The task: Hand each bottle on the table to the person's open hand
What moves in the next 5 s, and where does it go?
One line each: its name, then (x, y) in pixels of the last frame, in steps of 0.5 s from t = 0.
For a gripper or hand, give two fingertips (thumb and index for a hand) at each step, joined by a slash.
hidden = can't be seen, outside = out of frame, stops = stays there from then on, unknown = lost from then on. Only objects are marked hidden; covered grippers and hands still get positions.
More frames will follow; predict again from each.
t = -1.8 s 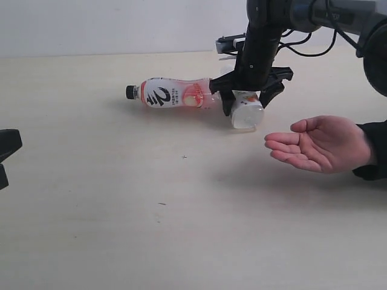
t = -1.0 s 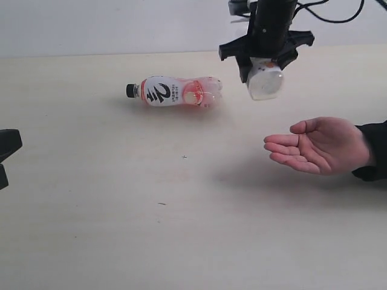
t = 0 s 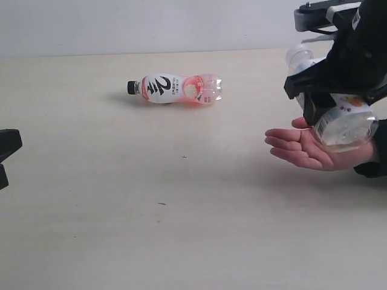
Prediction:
clear bottle with white cap: (331, 102) (333, 132) (334, 144) (335, 147) (336, 147) (379, 114) hidden hidden hidden hidden hidden
person's hand: (293, 123)/(267, 133) (303, 126)/(279, 139) (306, 129)/(281, 142) (309, 127)/(284, 142) (313, 124)/(288, 141) (352, 110)/(355, 136) outside outside (331, 100)/(307, 113) (275, 89)/(244, 101) (271, 98)/(240, 106)
robot's right gripper: (306, 122)/(347, 113) (307, 151)/(348, 143) (306, 165)/(347, 158) (298, 164)/(352, 155) (299, 134)/(355, 124) outside outside outside outside stops

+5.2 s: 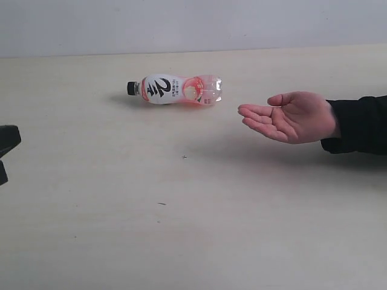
pink bottle with black cap: (176, 89) (176, 89) (176, 89) (176, 89) (176, 89) (176, 89) (176, 89) (176, 89) (175, 88) (169, 72) (187, 57)
person's hand: (269, 101)/(239, 108) (268, 103)/(239, 110) (268, 106)/(238, 113) (267, 108)/(238, 116) (267, 110)/(238, 118) (266, 110)/(237, 119) stops
robot's left gripper: (21, 134)/(21, 134) outside (102, 23)/(102, 24) (173, 48)/(174, 59) (197, 59)/(197, 102) (198, 75)/(196, 116) (193, 69)/(194, 110) (194, 68)/(195, 108) (194, 76)/(194, 99) (187, 63)/(194, 85) (159, 22)/(184, 35)

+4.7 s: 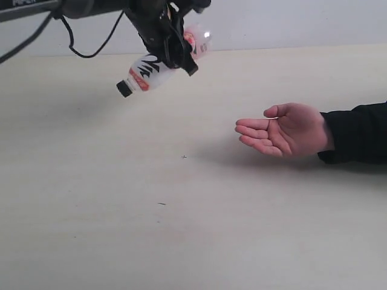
pink bottle with black cap: (166, 60) (200, 55) (231, 60) (254, 80) (276, 102) (292, 121) (295, 121) (301, 117) (313, 116) (343, 88) hidden
person's hand: (264, 113)/(236, 123) (264, 111)/(236, 121) (265, 109)/(236, 119) (266, 108)/(237, 118) (268, 108)/(239, 117) (273, 109)/(243, 120) (272, 110)/(245, 121) (272, 109)/(247, 118) (279, 109)/(254, 117) (304, 82)/(286, 87) outside
robot's left gripper: (175, 43)/(191, 63) (172, 32)/(201, 37) (225, 48)/(257, 39) (252, 58)/(285, 43) (275, 101)/(309, 85) (287, 126)/(319, 110) (281, 129)/(327, 107) (280, 128)/(328, 107) (281, 108)/(332, 89) (286, 66)/(346, 51) (250, 57)/(250, 57)

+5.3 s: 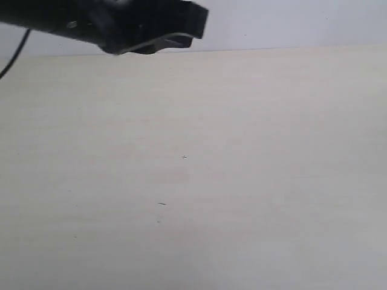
robot's left gripper: (195, 39)/(195, 39) (38, 53)/(38, 53) outside outside outside outside outside outside outside outside outside

